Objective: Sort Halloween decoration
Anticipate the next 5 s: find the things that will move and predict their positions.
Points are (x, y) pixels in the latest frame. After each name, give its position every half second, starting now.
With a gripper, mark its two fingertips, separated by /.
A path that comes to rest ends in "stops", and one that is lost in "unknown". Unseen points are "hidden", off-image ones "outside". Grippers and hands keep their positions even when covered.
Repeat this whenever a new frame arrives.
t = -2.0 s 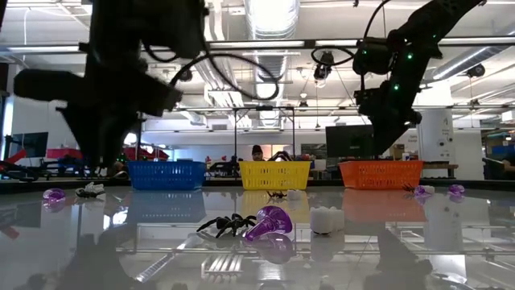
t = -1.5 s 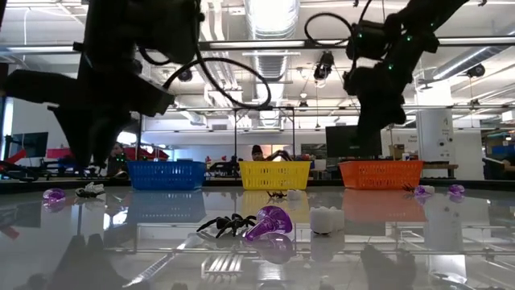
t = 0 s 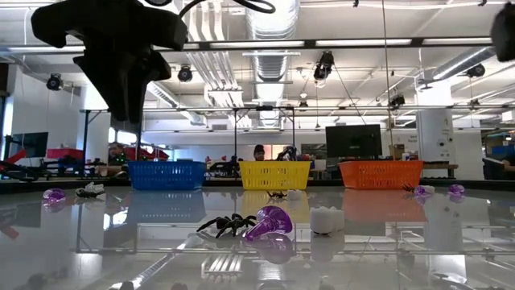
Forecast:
purple plastic ring: hidden hidden hidden hidden hidden hidden hidden (443, 101) (399, 105) (378, 125) (372, 144)
robot's left gripper: (133, 121)/(123, 119) (133, 122)/(123, 120) (133, 122)/(123, 120) (132, 122)/(123, 120) (133, 122)/(124, 120) (133, 122)/(124, 120) (131, 122)/(122, 120) (130, 122)/(119, 121) (128, 123)/(118, 121) (118, 123)/(108, 122) (114, 132)/(105, 132)
robot's right gripper: outside outside outside outside outside outside outside (442, 92)/(442, 93) (399, 99)/(399, 99) (373, 122)/(373, 122) (374, 149)/(374, 149)

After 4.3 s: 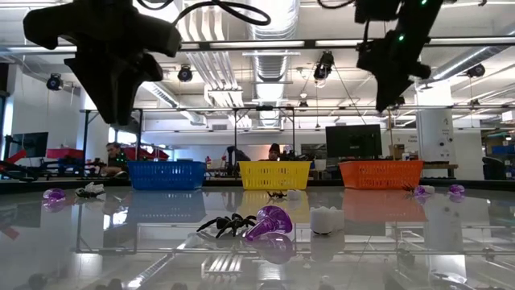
purple plastic ring: (381, 115) (373, 139) hidden hidden hidden hidden hidden hidden hidden hidden hidden
purple plastic ring: (270, 223) (270, 223) (270, 223) (270, 223) (270, 223) (270, 223) (270, 223) (270, 223) (270, 223) (271, 223) (279, 217)
robot's left gripper: (121, 123)/(111, 122) (119, 125)/(110, 124) (106, 137)/(96, 137) (108, 136)/(99, 137) (153, 132)/(145, 129) (172, 138)/(161, 132) (190, 160)/(177, 154) (254, 170)/(238, 163) (266, 204)/(250, 203) (267, 204)/(265, 204) (268, 200)/(268, 200)
robot's right gripper: (379, 112)/(380, 112) (372, 139)/(372, 139) (374, 159)/(374, 159) (374, 160)/(376, 160) (372, 153)/(376, 152) (371, 121)/(376, 122) (374, 108)/(380, 110) (377, 108)/(382, 111) (383, 109)/(388, 112) stops

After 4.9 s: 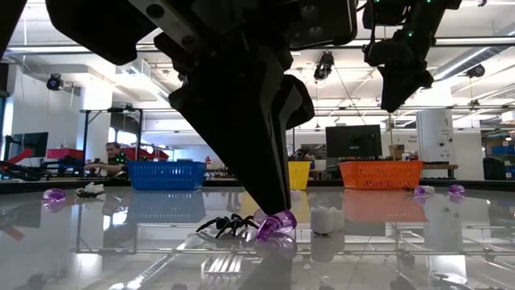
purple plastic ring: (276, 224) (289, 191) (301, 157) (318, 131) (326, 118) (326, 115) (336, 121) (345, 127) (344, 128) (345, 126) (347, 120)
robot's left gripper: (266, 203)/(266, 203) (276, 166)/(276, 166) (297, 142)/(297, 142) (318, 121)/(318, 121) (322, 106)/(322, 106) (318, 100)/(318, 100) (328, 102)/(328, 102) (344, 110)/(344, 110) (342, 120)/(342, 120) (343, 118)/(343, 118) (345, 110)/(345, 110)
robot's right gripper: (384, 110)/(389, 112) (385, 109)/(390, 111) (396, 92)/(401, 95) (398, 86)/(403, 90) (398, 86)/(402, 90) (393, 85)/(398, 88) stops

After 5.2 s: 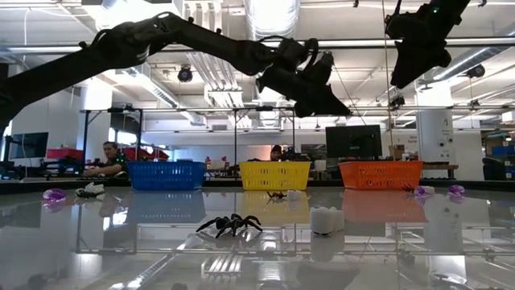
purple plastic ring: (348, 118) (351, 118) (358, 141) (359, 145) hidden hidden hidden hidden hidden hidden hidden
robot's left gripper: (345, 108)/(345, 108) (348, 111)/(348, 111) (355, 133)/(355, 133) (355, 132)/(356, 131) (350, 129)/(354, 125) (322, 121)/(323, 119) (297, 89)/(297, 87) (265, 53)/(264, 51) outside outside outside
robot's right gripper: (393, 85)/(398, 88) (393, 85)/(398, 88) (393, 85)/(398, 88) (393, 85)/(398, 88) (396, 86)/(400, 89) (409, 88)/(412, 92) (420, 94)/(423, 98) (435, 98)/(438, 103) (457, 108)/(461, 114) (453, 104)/(456, 113) (462, 129)/(460, 137)

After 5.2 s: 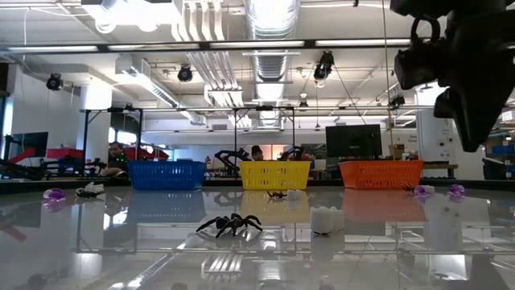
robot's left gripper: outside (157, 28)/(154, 25) (209, 11)/(208, 8) (195, 66)/(195, 65) (202, 47)/(201, 45) (195, 59)/(194, 58) (191, 62)/(189, 62) (191, 60)/(190, 59) (191, 61)/(189, 60) (191, 53)/(189, 51) (190, 38)/(188, 35)
robot's right gripper: (479, 138)/(473, 146) (495, 105)/(483, 120) (503, 93)/(493, 111) (506, 97)/(493, 114) outside outside outside outside outside outside (374, 95)/(374, 95)

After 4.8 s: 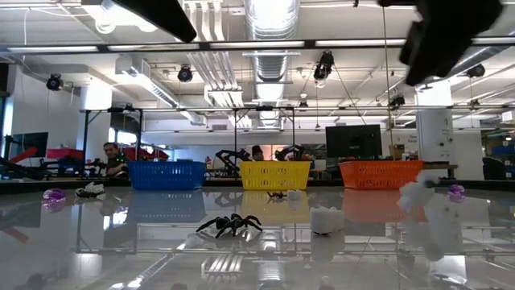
white ghost toy: (418, 192) (447, 213) (447, 213) (447, 213) (443, 209) (436, 214) (437, 215) (437, 215) (437, 216) (438, 216) (441, 218)
robot's left gripper: (191, 40)/(189, 38) (185, 43)/(182, 42) (180, 47)/(178, 45) (179, 47)/(177, 46) (178, 49)/(175, 48) (178, 49)/(175, 49) (177, 50)/(174, 49) (169, 59)/(165, 59) (166, 61)/(162, 62) stops
robot's right gripper: (409, 78)/(409, 79) (397, 110)/(397, 110) (446, 140)/(428, 147) (456, 188)/(428, 191) (457, 167)/(422, 178) (456, 189)/(420, 196) (427, 149)/(403, 167) (402, 171)/(412, 186) (414, 176)/(431, 193) (424, 207)/(441, 220) (445, 219)/(447, 221)

